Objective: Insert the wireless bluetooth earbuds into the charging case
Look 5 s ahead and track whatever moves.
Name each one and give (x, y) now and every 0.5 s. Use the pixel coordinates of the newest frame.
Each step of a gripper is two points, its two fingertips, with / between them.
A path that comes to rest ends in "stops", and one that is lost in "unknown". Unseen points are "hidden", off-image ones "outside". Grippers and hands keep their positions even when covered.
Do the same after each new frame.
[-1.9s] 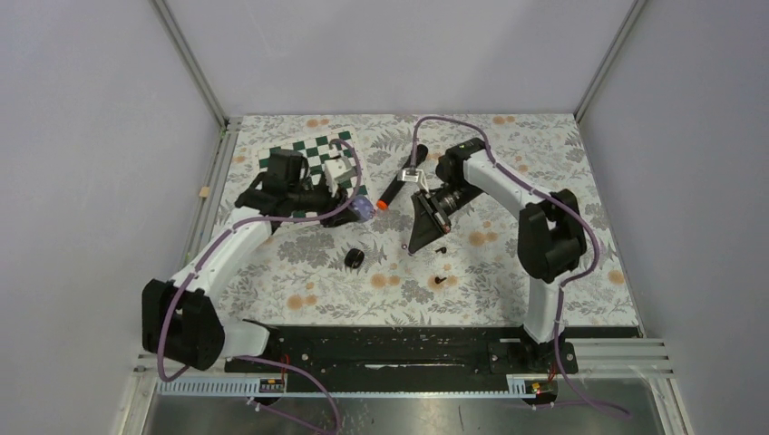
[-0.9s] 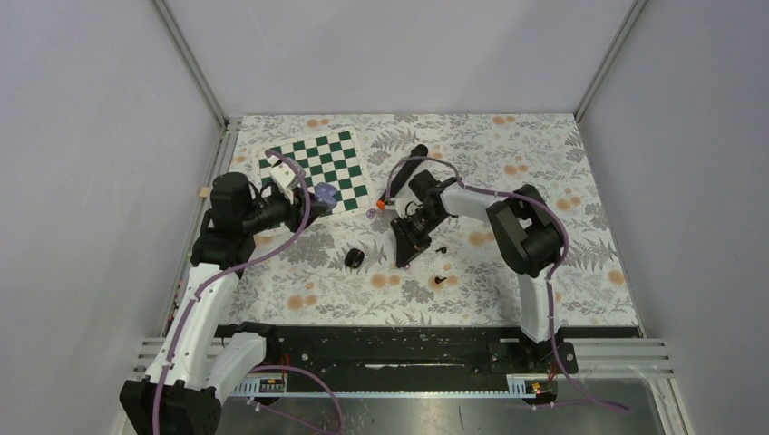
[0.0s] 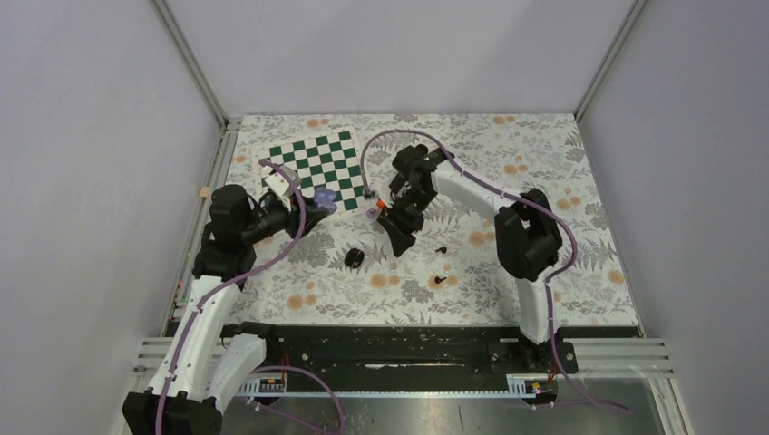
purple charging case: (324, 199) (321, 202) (333, 206) (351, 200) (355, 184) (358, 179) (353, 189) (348, 198) (339, 202) (324, 201) (319, 200)
purple earbud: (398, 256) (392, 241) (385, 226) (376, 216) (368, 213) (362, 203) (390, 235) (412, 261) (412, 261) (414, 262) hidden
robot's left gripper: (321, 204)/(327, 210) (317, 207)/(324, 214) (325, 210)/(331, 216) (348, 204)/(352, 209) (353, 190)/(357, 192) (355, 185)/(360, 188) (353, 196)/(359, 198) (344, 203)/(350, 206) (334, 205)/(341, 208) (320, 206)/(327, 208) (315, 204)/(322, 207)
robot's right gripper: (396, 255)/(401, 242) (394, 248)/(402, 230) (384, 227)/(389, 216) (376, 215)/(378, 209) (368, 210)/(373, 206) (363, 201)/(371, 201) (371, 204)/(377, 204) (429, 234)/(436, 231) (423, 269)/(432, 267) (408, 265)/(421, 263) (417, 258)/(422, 251)

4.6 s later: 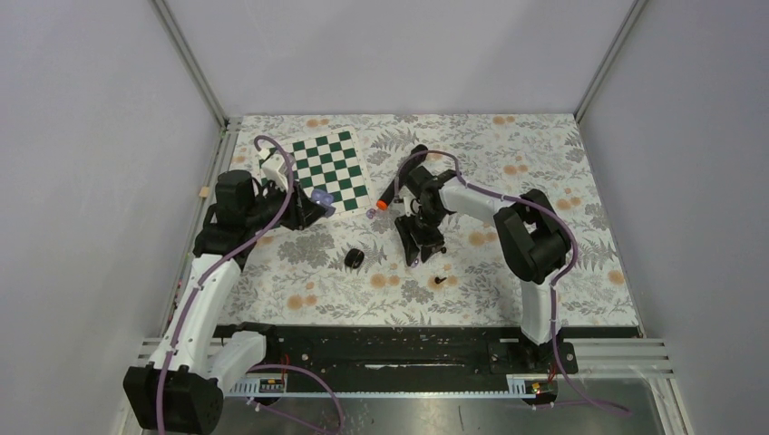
robot's right gripper: (409, 264)/(423, 261) (418, 268)/(418, 260) (410, 273)/(408, 268) (415, 267)/(413, 263) (416, 269)/(414, 262) (416, 263)/(416, 263) (407, 243)/(407, 243) (431, 272)/(431, 270) (421, 265)/(420, 262) (418, 263)/(417, 259) (418, 262)/(416, 254)

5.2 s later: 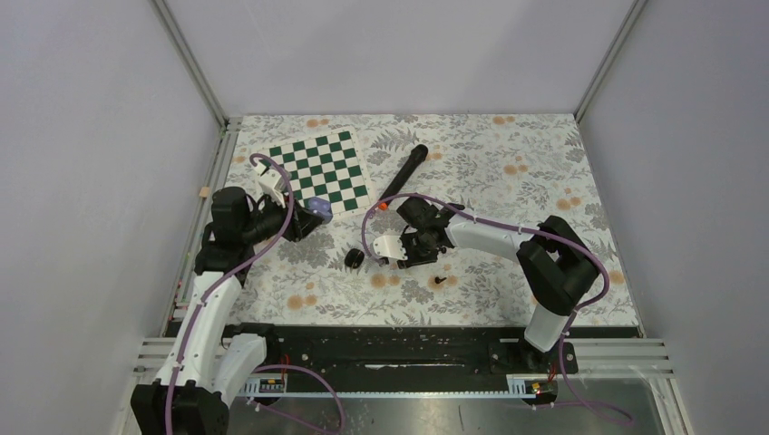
robot's right gripper: (418, 262)/(416, 254) (419, 263)/(416, 254) (418, 263)/(416, 255) (414, 257)/(412, 248) (410, 249)/(409, 242) (404, 257)/(404, 256) (409, 260)/(410, 259) (408, 253)/(410, 250) (412, 251)/(414, 246) stops

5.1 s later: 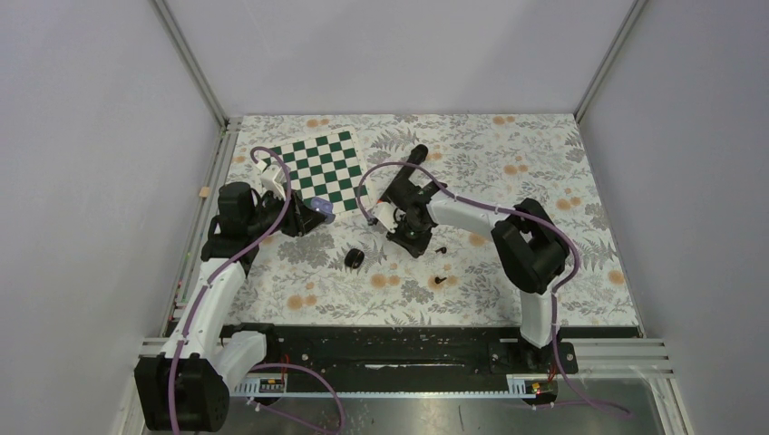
robot's left gripper: (319, 214)/(325, 216) (320, 215)/(326, 217) (320, 214)/(326, 216) (320, 214)/(326, 216) (319, 214)/(325, 215) (318, 219)/(324, 221) (315, 217)/(321, 219) (312, 220)/(318, 223) (316, 215)/(322, 217) (311, 217)/(318, 218) (304, 213)/(311, 214)
robot's right gripper: (415, 257)/(416, 255) (417, 253)/(419, 250) (415, 250)/(416, 246) (420, 250)/(420, 247) (403, 237)/(403, 234) (404, 267)/(406, 265) (394, 245)/(398, 240) (396, 241)/(400, 238) (412, 248)/(414, 227) (384, 250)/(382, 243) (378, 256)/(374, 247)

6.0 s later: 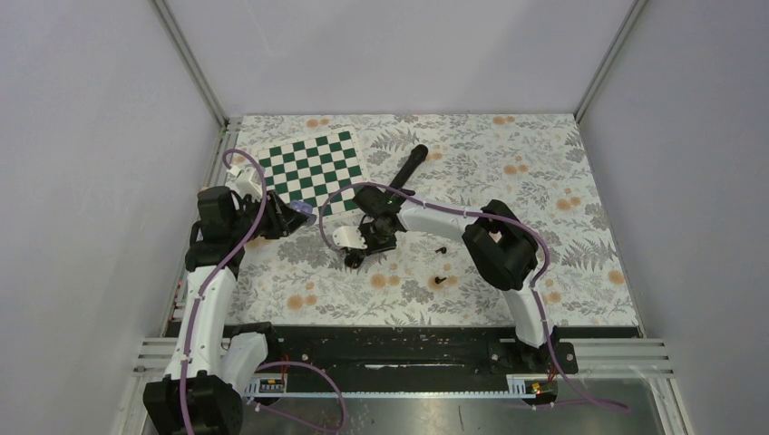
purple charging case: (302, 211) (309, 208) (320, 204) (338, 201) (346, 210) (338, 214) (334, 219) (327, 209) stops
purple earbud: hidden hidden hidden (359, 204) (366, 212) (395, 246) hidden (450, 264) stops
robot's left gripper: (300, 217)/(307, 216) (299, 215)/(306, 214) (319, 210)/(323, 214) (335, 203)/(336, 211) (348, 210)/(351, 217) (333, 216)/(338, 223) (330, 223)/(335, 230) (319, 211)/(325, 217) stops
robot's right gripper: (380, 252)/(377, 244) (377, 236)/(376, 233) (375, 203)/(375, 201) (358, 199)/(358, 197) (365, 197)/(365, 196) (394, 240)/(396, 240) (421, 278)/(416, 273) (415, 259)/(412, 248) (456, 257)/(459, 253) (456, 252)/(459, 248) (456, 258)/(460, 254)

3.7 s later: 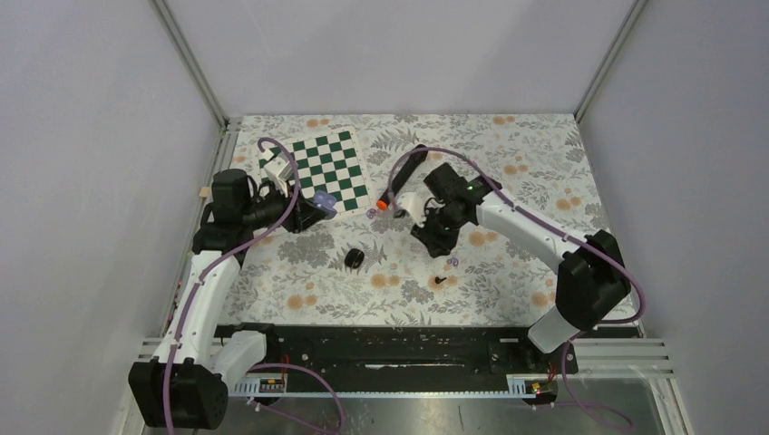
purple charging case: (324, 203) (324, 207) (324, 210) (324, 210) (324, 210) (324, 210) (326, 208) (340, 200) (360, 191) (361, 183) (360, 181)
purple earbud: (453, 261) (453, 261) (453, 261) (451, 264) (450, 267) (445, 276) (441, 246) hidden hidden hidden hidden
robot's left gripper: (321, 207)/(326, 212) (322, 212)/(328, 216) (321, 215)/(327, 220) (321, 215)/(327, 219) (321, 214)/(327, 219) (321, 214)/(327, 219) (322, 214)/(328, 219) (342, 210)/(347, 214) (358, 195)/(363, 198) (360, 186)/(363, 190) (360, 185)/(364, 190)
robot's right gripper: (433, 256)/(434, 250) (456, 256)/(458, 252) (456, 252)/(459, 248) (456, 261)/(460, 258) (453, 264)/(458, 260) (451, 274)/(452, 273) (446, 251)/(446, 251) (430, 212)/(430, 212) (404, 176)/(404, 176) (392, 174)/(392, 174) (379, 173)/(379, 173)

